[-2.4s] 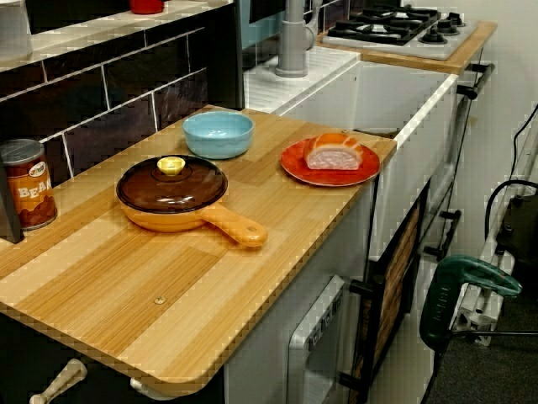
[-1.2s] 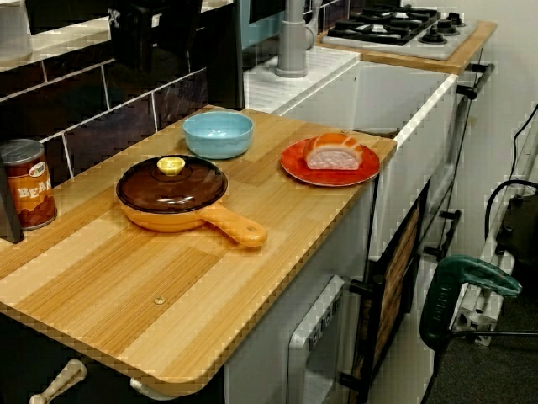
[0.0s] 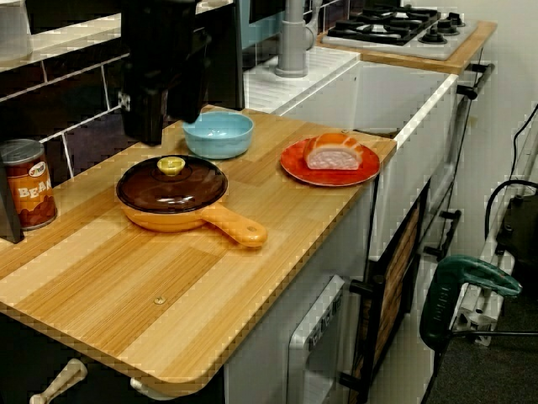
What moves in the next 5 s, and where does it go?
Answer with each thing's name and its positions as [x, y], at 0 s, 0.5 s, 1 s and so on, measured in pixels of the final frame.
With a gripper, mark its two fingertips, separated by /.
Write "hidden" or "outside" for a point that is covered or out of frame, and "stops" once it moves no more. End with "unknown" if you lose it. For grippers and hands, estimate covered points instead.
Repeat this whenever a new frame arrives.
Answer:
brown transparent lid with yellow knob: [171, 183] [171, 183] [171, 183] [171, 183] [171, 183] [171, 183] [169, 181] [166, 177] [160, 183] [150, 202] [141, 221]
black robot gripper: [148, 142]/[185, 120] [137, 153]/[175, 130] [150, 166]/[186, 142] [154, 174]/[189, 150] [152, 177]/[187, 154] [151, 180]/[185, 157] [149, 175]/[179, 156] [148, 169]/[172, 153] [143, 173]/[165, 158] [133, 192]/[156, 176] [123, 211]/[147, 193]

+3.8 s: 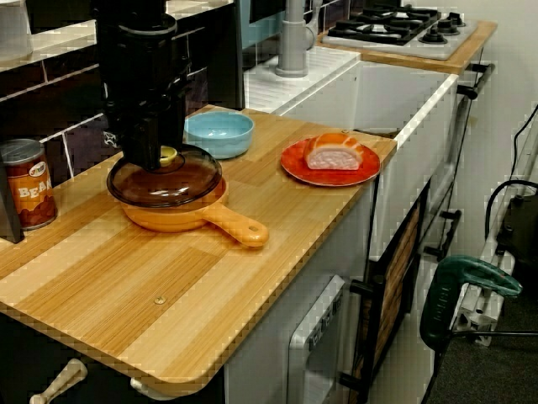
brown transparent lid with yellow knob: [164, 175] [154, 194] [144, 213] [135, 233] [135, 251] [138, 269] [141, 287] stops
black robot gripper: [147, 166]/[168, 151] [137, 185]/[159, 169] [127, 204]/[151, 186] [117, 223]/[142, 204] [110, 236]/[141, 211] [104, 248]/[141, 216] [97, 259]/[142, 221] [129, 209]/[169, 177] [171, 165]/[209, 139] [230, 130]/[267, 112] [272, 117]/[306, 102]

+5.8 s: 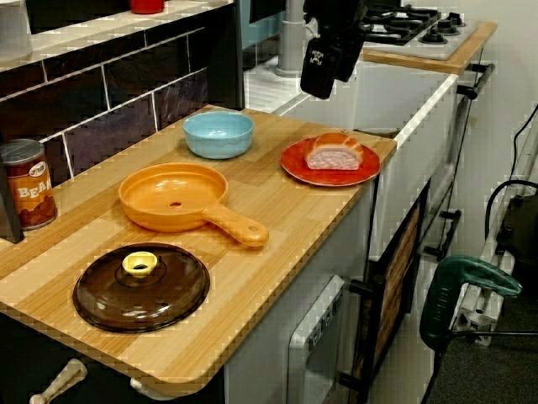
toy ham: [334, 152] [334, 152] [334, 152] [334, 152] [334, 152] [309, 123] [284, 94] [252, 74] [193, 89] [185, 113] [177, 137]
black robot gripper: [316, 97]/[340, 80] [317, 111]/[338, 94] [319, 126]/[336, 109] [316, 146]/[332, 127] [309, 170]/[325, 147] [280, 142]/[297, 121] [251, 114]/[268, 96] [214, 95]/[232, 78] [150, 113]/[171, 93] [144, 138]/[164, 117] [138, 163]/[158, 140]

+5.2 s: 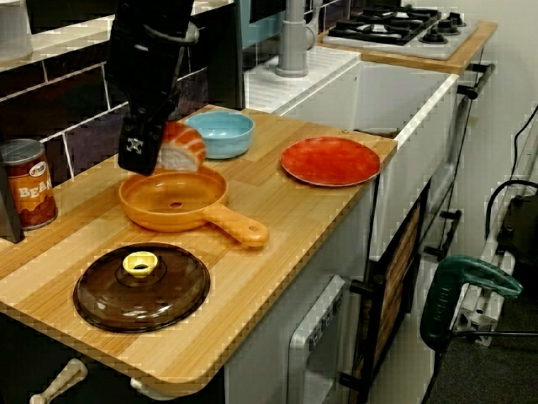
toy ham: [174, 146] [180, 158] [183, 170] [179, 183] stops
black robot gripper: [135, 173]/[156, 150] [144, 184]/[163, 161] [149, 192]/[168, 167] [148, 195]/[167, 165] [151, 192]/[175, 160] [154, 186]/[185, 155] [158, 181]/[194, 150] [171, 192]/[216, 167] [183, 202]/[231, 181] [192, 209]/[236, 188] [202, 217]/[241, 195]

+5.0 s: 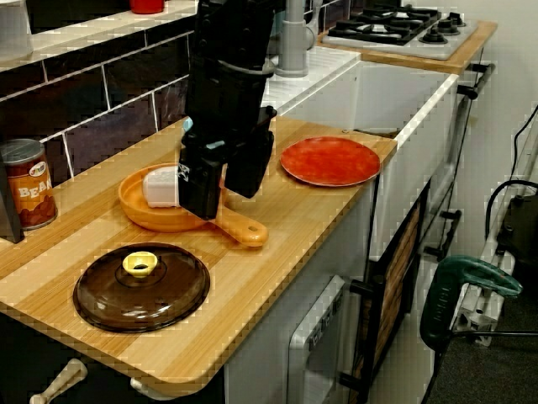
orange frying pan: [184, 202] [184, 202] [181, 204] [177, 206] [175, 207] [175, 207] [173, 203] [172, 198] [171, 187] [170, 176] [169, 165]
toy ham: [177, 186] [177, 186] [172, 188] [167, 190] [164, 192] [164, 193] [162, 190] [160, 185] [160, 173] [159, 162] [158, 151]
black robot gripper: [202, 217]/[241, 195] [214, 228]/[252, 206] [218, 233]/[251, 212] [220, 236]/[246, 218] [221, 239]/[244, 222] [222, 239]/[245, 222] [221, 234]/[244, 216] [220, 228]/[244, 209] [219, 216]/[243, 198] [217, 205]/[241, 186] [216, 193]/[240, 175]

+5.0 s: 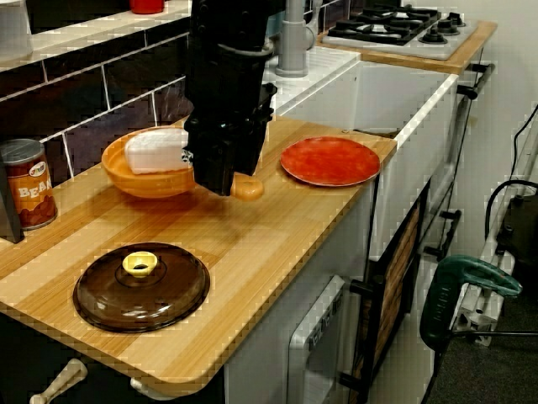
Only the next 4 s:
orange frying pan: [169, 165] [156, 139] [143, 112] [150, 120] [173, 141] [195, 160] [210, 173] [212, 178] [215, 182]
toy ham: [158, 151] [148, 124] [138, 97] [146, 105] [165, 124] [183, 140] [196, 154] [203, 164] [209, 174]
black robot gripper: [216, 193]/[240, 175] [202, 164]/[227, 149] [189, 135]/[213, 122] [196, 140]/[220, 128] [216, 146]/[238, 137] [237, 147]/[255, 142] [243, 150]/[261, 145] [227, 156]/[252, 145] [211, 162]/[243, 146]

